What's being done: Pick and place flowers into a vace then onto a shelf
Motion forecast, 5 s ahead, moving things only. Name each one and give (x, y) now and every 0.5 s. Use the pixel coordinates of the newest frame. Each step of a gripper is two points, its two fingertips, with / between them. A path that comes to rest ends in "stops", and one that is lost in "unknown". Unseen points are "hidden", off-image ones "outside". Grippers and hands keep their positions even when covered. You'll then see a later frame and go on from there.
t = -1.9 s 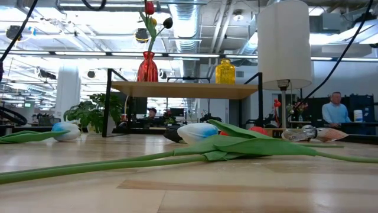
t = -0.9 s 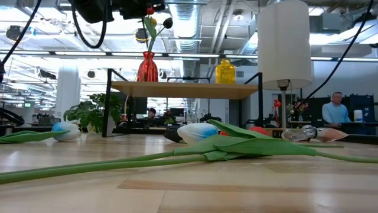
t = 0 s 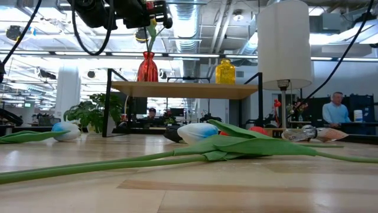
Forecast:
pale flower with long green leaves: (144, 14) (144, 18) (144, 19) (144, 24) (142, 27) (141, 29) (139, 31) stops
robot's left gripper: (145, 24)/(145, 24) (145, 30)/(146, 29) (143, 29)/(148, 28) (140, 28)/(149, 28) (136, 27)/(147, 27) (137, 20)/(150, 20) outside outside outside (12, 14)/outside (43, 33)/(38, 23)
robot's right gripper: outside outside outside outside outside outside outside outside outside outside outside/(313, 13)

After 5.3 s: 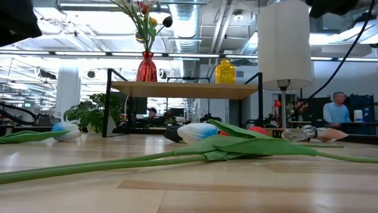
white and blue tulip: (269, 143) (269, 143) (269, 143) (270, 134) (275, 87) (280, 40) (274, 11) (250, 10) (225, 8) (211, 7) hidden
red tulip: (155, 155) (155, 155) (155, 155) (156, 155) (159, 156) (163, 156) stops
robot's left gripper: (37, 33)/(32, 22) (30, 34)/(24, 24) (13, 53)/(3, 45) (22, 55)/(13, 49) (55, 46)/(53, 39) (62, 42)/(61, 35) (70, 39)/(67, 34) (66, 40)/(63, 34) (87, 28)/(86, 23) stops
robot's right gripper: (313, 10)/(307, 25) (326, 97)/(306, 102) (291, 166)/(283, 160) (278, 166)/(275, 165) (302, 167)/(300, 167) (313, 90)/(312, 91) outside (187, 3)/(187, 3) (215, 7)/(215, 7) outside outside

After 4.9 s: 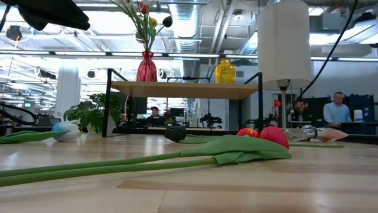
white and blue tulip: hidden hidden hidden hidden hidden (225, 9) (225, 12) (224, 17) (223, 23) (222, 27) (222, 31)
robot's left gripper: (88, 26)/(87, 22) (82, 31)/(79, 27) (71, 36)/(66, 32) (72, 33)/(68, 28) (81, 29)/(79, 24) stops
robot's right gripper: outside outside outside outside outside (225, 3)/(225, 3) (223, 9)/(223, 9) (216, 20)/(217, 20) (219, 27)/(223, 26) (217, 28)/(228, 27) (212, 17)/(227, 16)

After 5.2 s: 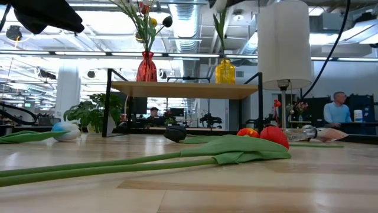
black tulip: (242, 140) (242, 140) (242, 140) (242, 140) (242, 140) (242, 140) (242, 140) (243, 139) (243, 112) hidden hidden
robot's left gripper: (82, 29)/(80, 24) (78, 31)/(76, 26) (78, 31)/(76, 25) (73, 33)/(69, 28) (72, 34)/(69, 28) stops
robot's right gripper: (210, 10)/(225, 10) outside outside (242, 51)/(244, 56) (230, 92)/(232, 93) (223, 133)/(225, 129) (226, 149)/(229, 143) (227, 150)/(228, 149) (226, 131)/(226, 131) outside outside

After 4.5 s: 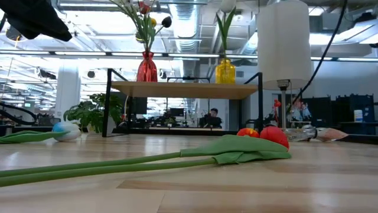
black tulip: hidden hidden hidden hidden hidden (184, 16) (196, 14) (202, 16) (209, 14) (209, 18) (210, 20)
robot's left gripper: (69, 37)/(66, 32) (72, 36)/(68, 31) (70, 36)/(65, 32) (50, 43)/(43, 38) (48, 40)/(42, 34) (55, 38)/(50, 32) (59, 36)/(55, 30) (59, 36)/(55, 30) (61, 35)/(58, 29) stops
robot's right gripper: outside outside outside outside (160, 8)/(160, 8) (179, 1)/(179, 1) outside (197, 8)/(197, 8) (202, 2)/(202, 2) (203, 7)/(204, 7) (205, 12)/(205, 12)

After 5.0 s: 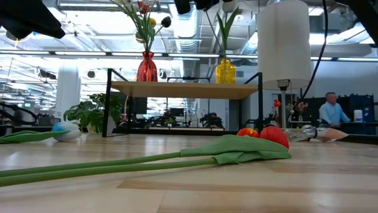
black tulip: (210, 20) (211, 23) (212, 25) (212, 28) (212, 31) (211, 33) (211, 33) (211, 33) (211, 33) (211, 33) hidden
robot's left gripper: (62, 35)/(59, 29) (62, 35)/(58, 29) (61, 35)/(57, 29) (60, 35)/(56, 30) (60, 35)/(56, 30) (60, 35)/(57, 30) (61, 35)/(57, 29) (61, 36)/(57, 31) (28, 46)/(22, 38) outside outside
robot's right gripper: (205, 12)/(205, 12) (209, 16)/(210, 16) (208, 17)/(212, 16) (203, 16)/(214, 12) (194, 5)/(209, 1) outside outside outside outside outside (72, 69)/(85, 92)

